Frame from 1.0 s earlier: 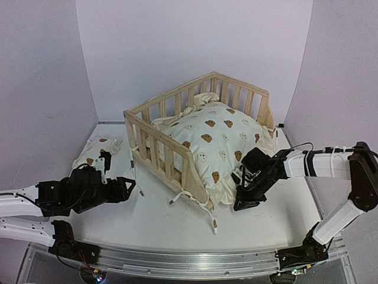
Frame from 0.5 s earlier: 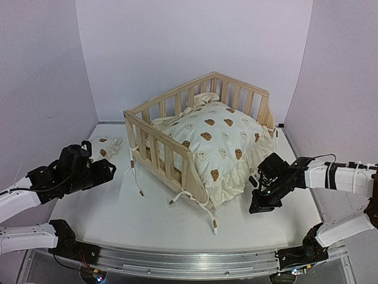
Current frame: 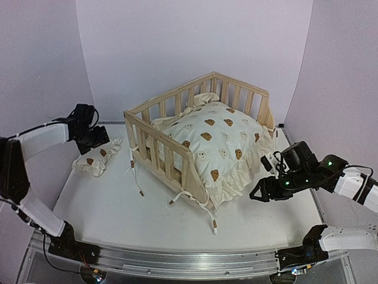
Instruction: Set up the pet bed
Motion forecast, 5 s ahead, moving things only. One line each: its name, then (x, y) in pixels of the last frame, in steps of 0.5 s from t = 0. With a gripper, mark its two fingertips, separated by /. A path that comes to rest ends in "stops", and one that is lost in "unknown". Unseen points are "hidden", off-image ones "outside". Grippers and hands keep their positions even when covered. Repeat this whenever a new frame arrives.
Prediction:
small bear-print pillow: (97, 155) (95, 143) (101, 132) (169, 125) (217, 118) (223, 109) (239, 94) (234, 100) (228, 109) (229, 109) (232, 108)
robot's left gripper: (89, 148)/(107, 140) (95, 150)/(105, 149) (92, 105)/(92, 105) (159, 68)/(160, 69) (201, 116)/(202, 117) (201, 113)/(202, 114) (153, 81)/(176, 96) (153, 92)/(175, 99) (161, 103)/(183, 111) (150, 103)/(171, 107) (63, 77)/(85, 70)
robot's right gripper: (251, 196)/(264, 196) (253, 187)/(266, 185) (254, 159)/(272, 156) (232, 92)/(239, 103) (226, 89)/(235, 102) (209, 106)/(217, 115) (241, 92)/(241, 93) (241, 96)/(241, 97) (239, 111)/(239, 112) (250, 103)/(256, 120) (299, 97)/(319, 103)

